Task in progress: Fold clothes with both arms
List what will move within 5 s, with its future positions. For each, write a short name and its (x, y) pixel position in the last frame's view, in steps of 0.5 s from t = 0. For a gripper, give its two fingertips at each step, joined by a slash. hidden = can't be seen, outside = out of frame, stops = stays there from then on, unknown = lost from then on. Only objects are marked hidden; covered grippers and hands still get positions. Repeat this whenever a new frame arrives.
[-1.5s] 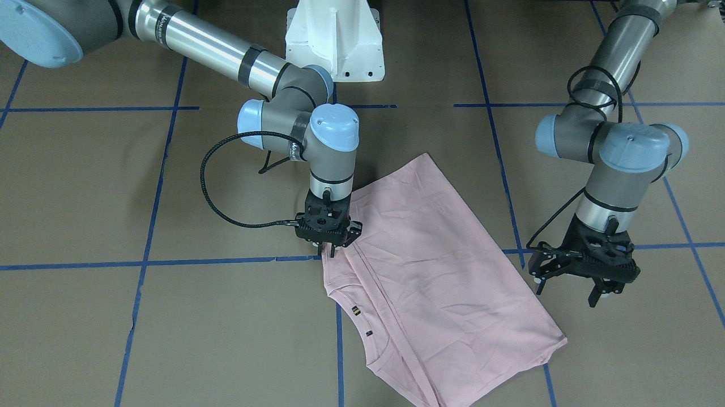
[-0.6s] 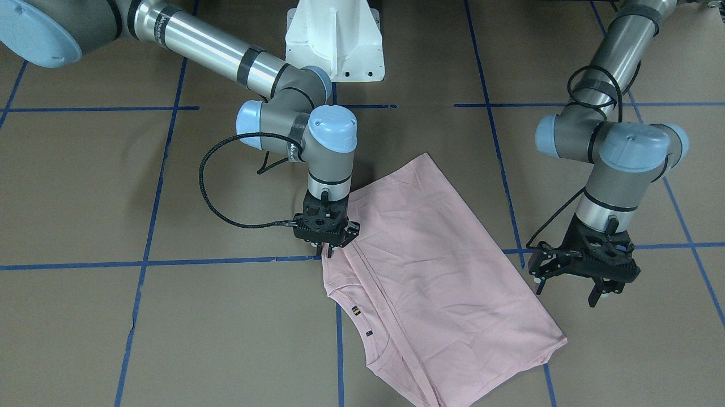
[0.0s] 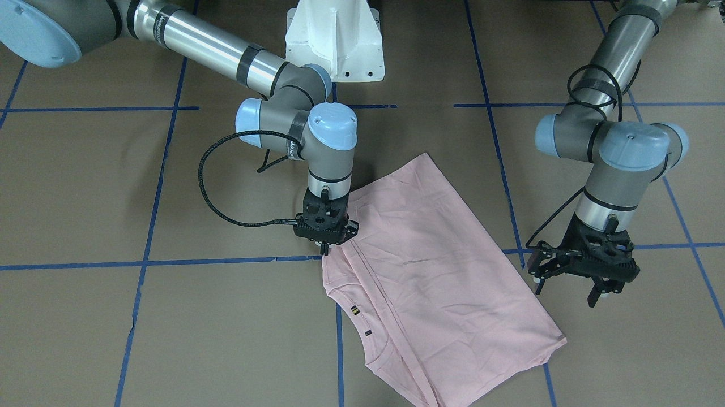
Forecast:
pink t-shirt: (439, 296) (398, 270) (356, 243) (336, 231) stops
robot's left gripper: (587, 305)/(538, 293) (585, 304)/(535, 292) (580, 303)/(531, 290) (573, 299)/(524, 287) (513, 230)/(473, 220) (454, 158)/(419, 152) (404, 123)/(375, 124) (395, 122)/(374, 123) (397, 125)/(376, 127) (391, 127)/(381, 128) (386, 127)/(385, 127)
robot's right gripper: (325, 251)/(324, 251) (289, 216)/(288, 216) (262, 165)/(261, 165) (269, 155)/(257, 156) (271, 128)/(232, 130) stops

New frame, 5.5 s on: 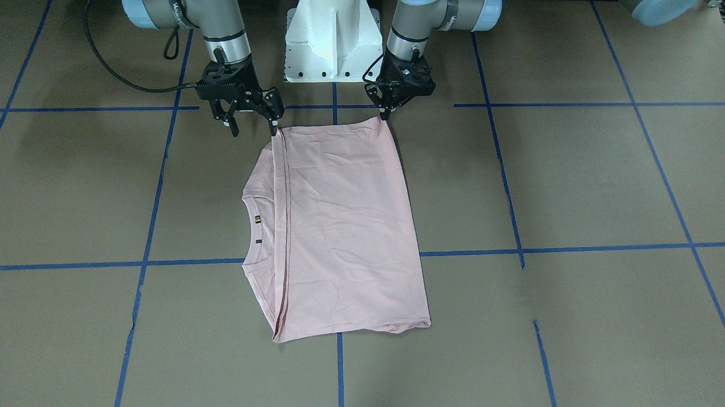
robot's right gripper: (274, 135)/(238, 135) (283, 148)/(254, 146) (285, 146)/(259, 144) (285, 146)/(265, 144) (285, 148)/(264, 146) (286, 149)/(266, 147) (286, 151)/(271, 149) (279, 152)/(274, 151) (287, 152)/(263, 150) stops

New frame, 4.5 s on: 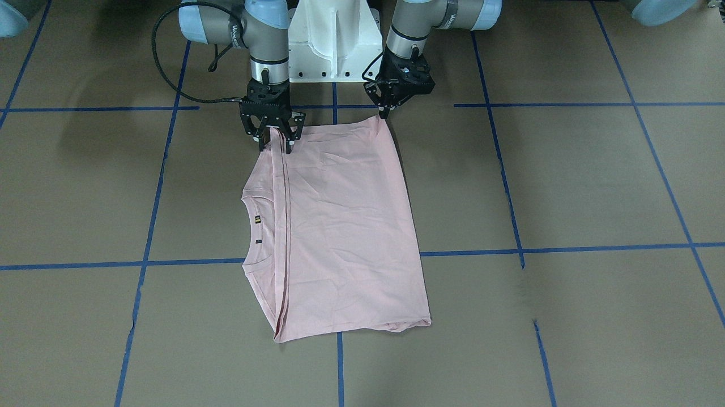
pink t-shirt: (336, 231) (337, 230) (337, 229) (338, 228) (338, 216) (339, 204) (340, 192) (340, 195) (340, 200) stops
robot's left gripper: (382, 118)/(382, 118) (382, 117)/(382, 117) (382, 117)/(381, 117) (381, 112)/(381, 112) (394, 52)/(394, 52) (404, 61)/(403, 61) (413, 130)/(413, 130) (416, 190)/(416, 190) (424, 205)/(417, 205) (469, 192)/(425, 182) (482, 176)/(435, 164)
robot's right gripper: (288, 152)/(263, 150) (286, 152)/(263, 150) (278, 153)/(272, 152) (280, 146)/(278, 146) (272, 98)/(270, 98) (279, 99)/(276, 99) (281, 154)/(278, 154) (296, 212)/(294, 211) (310, 230)/(297, 229) (332, 213)/(294, 211) (310, 187)/(263, 188)

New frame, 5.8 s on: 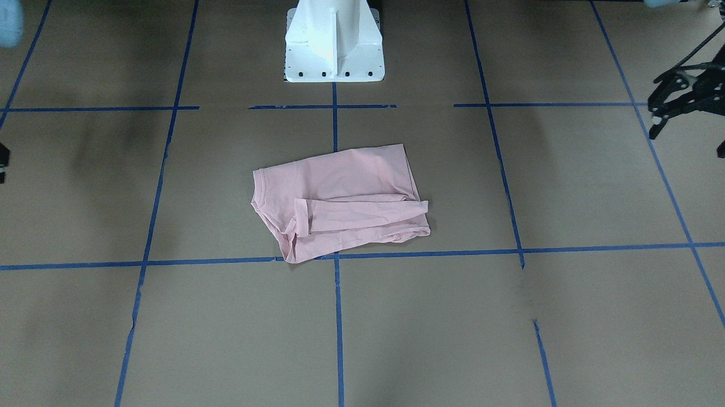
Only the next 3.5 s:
robot's left gripper: (714, 156)/(651, 139) outside/(700, 134) outside/(722, 138) outside outside outside outside outside
robot's right gripper: (5, 181)/outside outside outside outside outside outside outside outside

